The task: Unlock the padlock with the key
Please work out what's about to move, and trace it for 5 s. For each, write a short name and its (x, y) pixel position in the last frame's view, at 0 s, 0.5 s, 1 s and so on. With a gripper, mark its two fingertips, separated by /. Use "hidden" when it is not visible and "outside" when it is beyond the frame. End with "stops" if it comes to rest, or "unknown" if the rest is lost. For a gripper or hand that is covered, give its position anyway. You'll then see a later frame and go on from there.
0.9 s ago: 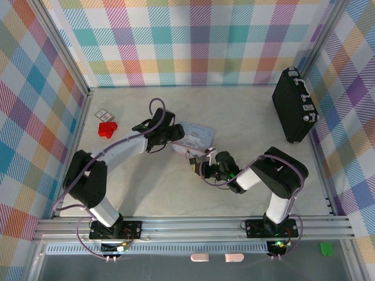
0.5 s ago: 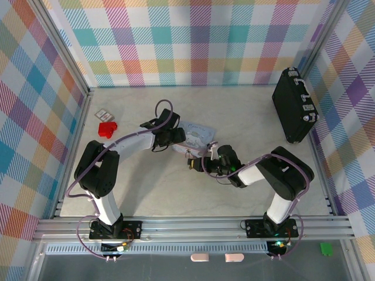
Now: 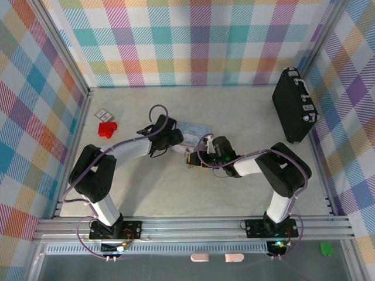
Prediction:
light blue tin box: (191, 138) (186, 140) (185, 141) (184, 141) (184, 141) (184, 141) (185, 141) (186, 141) (189, 136) (195, 128) (197, 125)
small black padlock: (188, 159) (186, 162) (185, 162) (183, 162) (182, 161) (184, 162) (187, 163) (192, 157) (202, 155) (214, 158) (216, 167)
small silver key: (189, 166) (187, 169) (184, 169) (180, 169) (180, 169) (184, 171) (186, 172) (190, 165) (200, 162) (211, 165) (214, 174)
robot's left gripper: (166, 143)/(177, 138) (161, 148)/(172, 142) (161, 149)/(172, 142) (161, 149)/(172, 142) (161, 150)/(172, 142) (161, 150)/(172, 142) (162, 152)/(173, 145) (169, 157)/(179, 149) (171, 155)/(182, 147) (181, 139)/(192, 132) (167, 138)/(184, 135)
robot's right gripper: (190, 158)/(197, 158) (188, 159)/(195, 159) (184, 160)/(192, 159) (183, 161)/(191, 160) (179, 163)/(188, 161) (181, 164)/(185, 163) (186, 162)/(188, 163) (194, 156)/(195, 157) (200, 150)/(201, 151) (216, 149)/(218, 150) (215, 167)/(217, 168)

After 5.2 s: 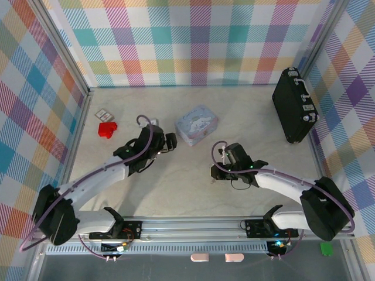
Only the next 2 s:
robot's left gripper: (153, 140)/(172, 137) (128, 144)/(151, 140) (112, 141)/(135, 135) (117, 142)/(138, 141) (115, 140)/(136, 138)
robot's right gripper: (212, 172)/(214, 172) (211, 177)/(221, 178) (225, 153)/(246, 151) (243, 147)/(264, 146) (247, 139)/(267, 138)

